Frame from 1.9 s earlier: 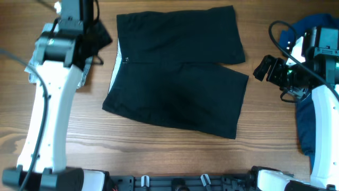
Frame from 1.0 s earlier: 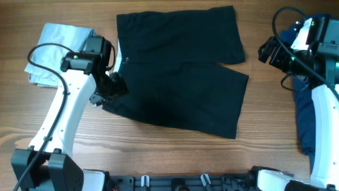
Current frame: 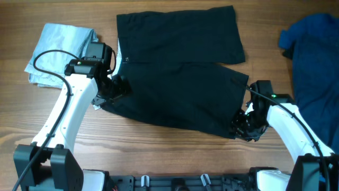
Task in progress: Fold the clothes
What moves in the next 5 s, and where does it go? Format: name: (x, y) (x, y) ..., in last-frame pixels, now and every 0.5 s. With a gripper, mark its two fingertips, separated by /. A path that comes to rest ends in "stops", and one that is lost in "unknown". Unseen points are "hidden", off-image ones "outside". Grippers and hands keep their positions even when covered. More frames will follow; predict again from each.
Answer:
robot's left gripper: (107, 101)/(128, 91) (106, 101)/(129, 91) (106, 101)/(129, 92) (106, 102)/(129, 92) (106, 102)/(129, 92) (106, 102)/(129, 92) (106, 102)/(129, 92) (103, 102)/(125, 91) (106, 114)/(121, 103) (107, 115)/(120, 104) (107, 117)/(117, 107)
robot's right gripper: (229, 130)/(235, 135) (220, 133)/(230, 143) (221, 136)/(234, 148) (221, 136)/(234, 149) (222, 131)/(234, 144) (223, 128)/(233, 139) (225, 127)/(232, 136) (228, 126)/(228, 126) stops

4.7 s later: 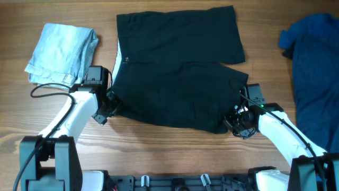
black shorts: (179, 70) (179, 70) (179, 73) (180, 83) (180, 85) (183, 74) (186, 62) (185, 58) stops
robot's left gripper: (106, 117)/(118, 106) (111, 114)/(113, 111) (113, 113)/(113, 113) (123, 123)/(123, 123) (120, 119)/(120, 119) (113, 78)/(113, 78) (108, 60)/(108, 60) (114, 42)/(114, 42) (114, 53)/(118, 50) (100, 35)/(117, 26) (121, 54)/(121, 54)
robot's right gripper: (228, 125)/(228, 126) (228, 125)/(228, 125) (233, 125)/(233, 125) (246, 125)/(246, 125) (254, 108)/(254, 109) (248, 66)/(248, 66) (246, 31)/(246, 32) (235, 29)/(235, 29) (228, 26)/(231, 28) (222, 17)/(236, 22) (225, 36)/(225, 36)

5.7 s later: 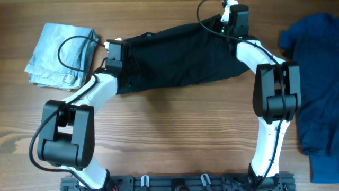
robot's left gripper: (130, 61)/(130, 61) (130, 41)/(130, 41) (130, 45)/(130, 45) (132, 52)/(132, 52) (132, 54)/(132, 54) (137, 56)/(137, 56) (134, 64)/(134, 64) (101, 77)/(104, 74) (109, 85)/(124, 73) (111, 82)/(125, 69) (117, 75)/(125, 68)
robot's right gripper: (211, 19)/(212, 20) (201, 30)/(202, 30) (179, 31)/(180, 31) (183, 18)/(184, 18) (213, 33)/(214, 33) (229, 64)/(229, 64) (233, 76)/(233, 76) (245, 57)/(250, 58) (243, 61)/(248, 62) (235, 62)/(240, 62) (226, 61)/(232, 61)

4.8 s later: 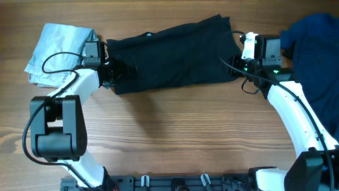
black shorts: (179, 57) (180, 57) (179, 57) (179, 57) (179, 56) (178, 57) (178, 59) (182, 64) (185, 67) (185, 69) (182, 69)
robot's left gripper: (114, 77)/(127, 65) (121, 74)/(121, 73) (121, 73)/(121, 73) (120, 71)/(120, 71) (119, 68)/(120, 68) (118, 68)/(118, 68) (121, 67)/(121, 67) (122, 68)/(122, 68) (129, 60)/(129, 60) (128, 56)/(128, 56) (136, 52)/(136, 52)
robot's right gripper: (228, 61)/(233, 61) (212, 57)/(217, 57) (186, 65)/(189, 65) (187, 80)/(187, 80) (192, 57)/(192, 57) (219, 48)/(219, 48) (226, 62)/(226, 62) (232, 82)/(232, 83) (224, 63)/(224, 63) (186, 73)/(186, 73) (168, 82)/(168, 82)

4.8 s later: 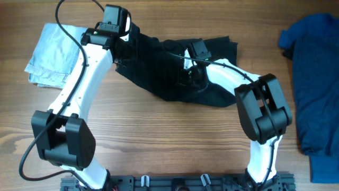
black shorts: (181, 68) (184, 72) (179, 65) (177, 64) (177, 64) (177, 64) (175, 64) (173, 65) stops
robot's left gripper: (128, 51)/(128, 51) (139, 53)/(140, 53) (137, 39)/(137, 39) (136, 37)/(137, 37) (136, 37)/(137, 37) (136, 37)/(137, 37) (136, 37)/(137, 38) (136, 37)/(137, 37) (136, 40)/(136, 40) stops
robot's right gripper: (173, 84)/(173, 84) (174, 75)/(175, 75) (169, 93)/(169, 93) (171, 90)/(171, 90) (166, 95)/(167, 95) (174, 62)/(174, 62) (159, 74)/(159, 74) (167, 59)/(167, 59) (162, 57)/(162, 57) (157, 57)/(157, 57) (155, 54)/(155, 54)

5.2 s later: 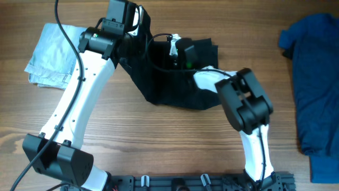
black shorts: (173, 65) (178, 68) (183, 71) (190, 75) (198, 78) (194, 77) (168, 73) (155, 72) (158, 72) (160, 72) (162, 73)
robot's left gripper: (137, 42)/(137, 42) (140, 43)/(140, 43) (165, 46)/(165, 46) (186, 49)/(186, 49) (200, 57)/(200, 57) (153, 52)/(153, 52) (101, 31)/(101, 31) (142, 39)/(142, 39) (171, 60)/(171, 60) (178, 71)/(195, 77) (175, 55)/(175, 55)
robot's right gripper: (157, 57)/(157, 57) (219, 49)/(220, 49) (251, 70)/(251, 70) (251, 78)/(251, 78) (241, 79)/(241, 79) (231, 81)/(231, 81) (224, 79)/(224, 80) (223, 79)/(223, 79) (223, 79)/(223, 79) (223, 78)/(224, 78) (212, 59)/(212, 59)

